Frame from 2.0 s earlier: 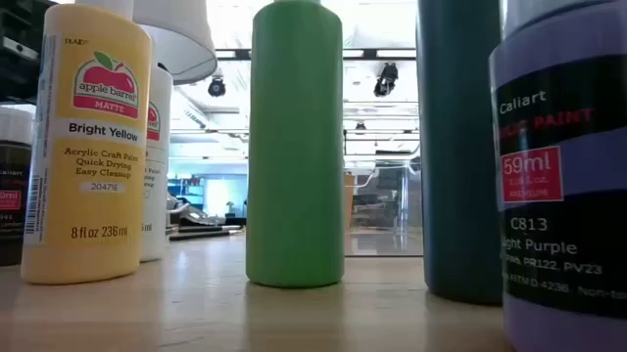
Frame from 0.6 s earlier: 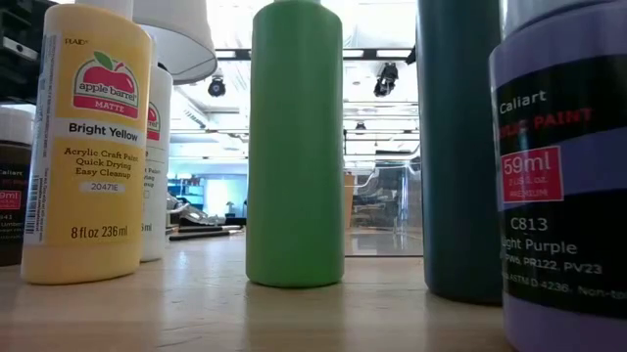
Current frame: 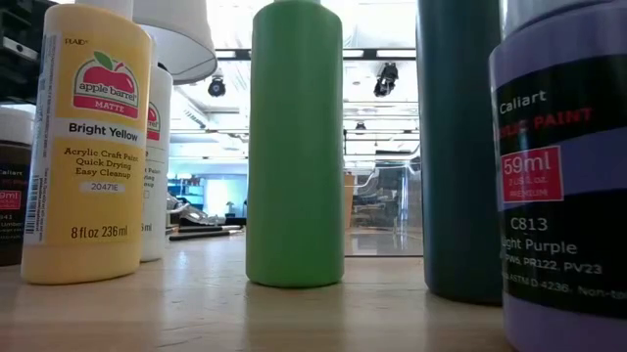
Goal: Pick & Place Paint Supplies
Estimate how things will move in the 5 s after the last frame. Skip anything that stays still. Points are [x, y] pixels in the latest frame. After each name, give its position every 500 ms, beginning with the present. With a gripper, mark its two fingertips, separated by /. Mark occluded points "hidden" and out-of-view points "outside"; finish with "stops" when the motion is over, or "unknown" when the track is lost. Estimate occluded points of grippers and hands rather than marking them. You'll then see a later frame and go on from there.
robot gripper: outside outside outside [374, 176]/[394, 176] [367, 185]/[389, 185] [360, 194]/[385, 194] [356, 199]/[381, 199] [353, 204]/[377, 204] [352, 211]/[372, 211] [351, 217]/[366, 217] [352, 217]/[364, 217]

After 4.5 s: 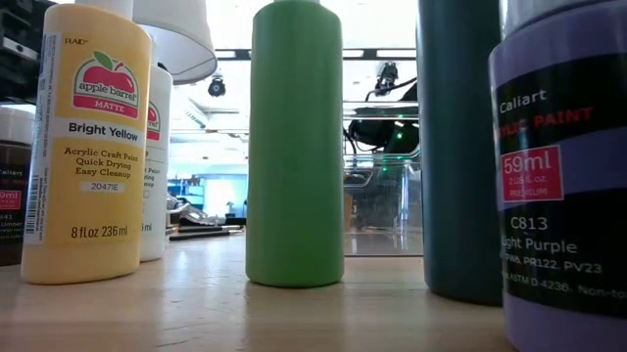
robot gripper: [351, 217]/[366, 217] [352, 217]/[364, 217] [352, 217]/[362, 217] [353, 199]/[361, 199] [343, 155]/[350, 156] [329, 106]/[335, 107] [317, 68]/[323, 70] [315, 61]/[320, 63] [311, 72]/[316, 74] [306, 93]/[312, 95] [304, 112]/[310, 114]

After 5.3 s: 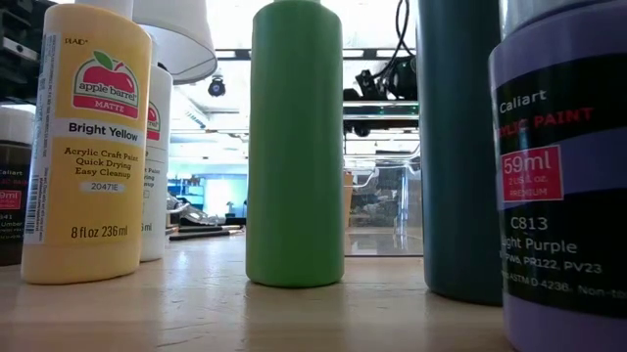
tan container: [327, 201] [327, 201] [332, 201] [346, 201] [346, 201] [346, 201] [346, 201] [342, 201] stops
robot gripper: [304, 124]/[310, 126] [306, 137]/[312, 139] [307, 147]/[316, 150] [313, 145]/[329, 149] [339, 133]/[356, 136] [374, 148]/[392, 150] [378, 175]/[398, 176] [372, 186]/[391, 186] [376, 190]/[395, 190] [411, 194]/[430, 194] [434, 196]/[453, 196]

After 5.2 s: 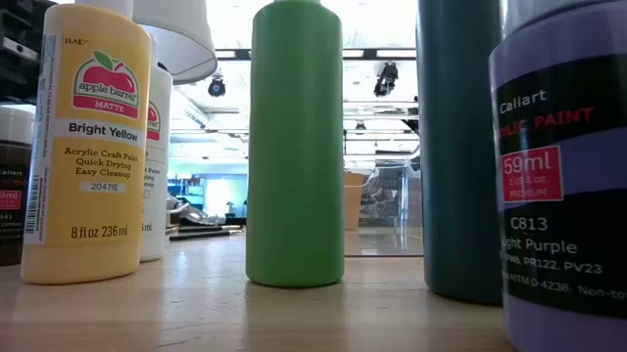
robot gripper: [437, 196]/[457, 196] [431, 200]/[451, 200] [429, 207]/[447, 207] [423, 217]/[439, 217] [423, 219]/[433, 219] [423, 219]/[429, 219] [411, 205]/[417, 205] [380, 168]/[386, 170] [355, 95]/[361, 95] [323, 65]/[329, 66] [337, 81]/[342, 83]

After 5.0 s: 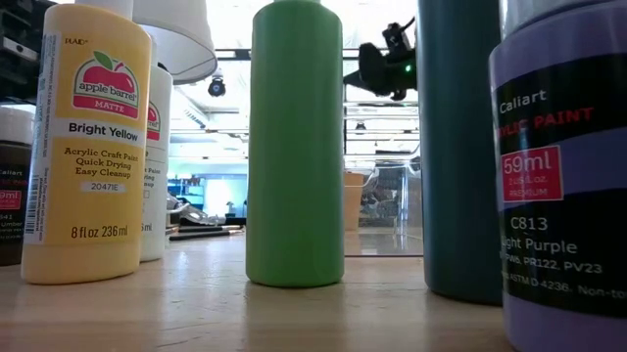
robot gripper: [337, 81]/[342, 83] [317, 108]/[323, 110] [313, 129]/[319, 131] [313, 139]/[323, 142] [313, 149]/[328, 152] [341, 150]/[357, 154] [386, 147]/[403, 149] [431, 143]/[449, 145] outside outside outside

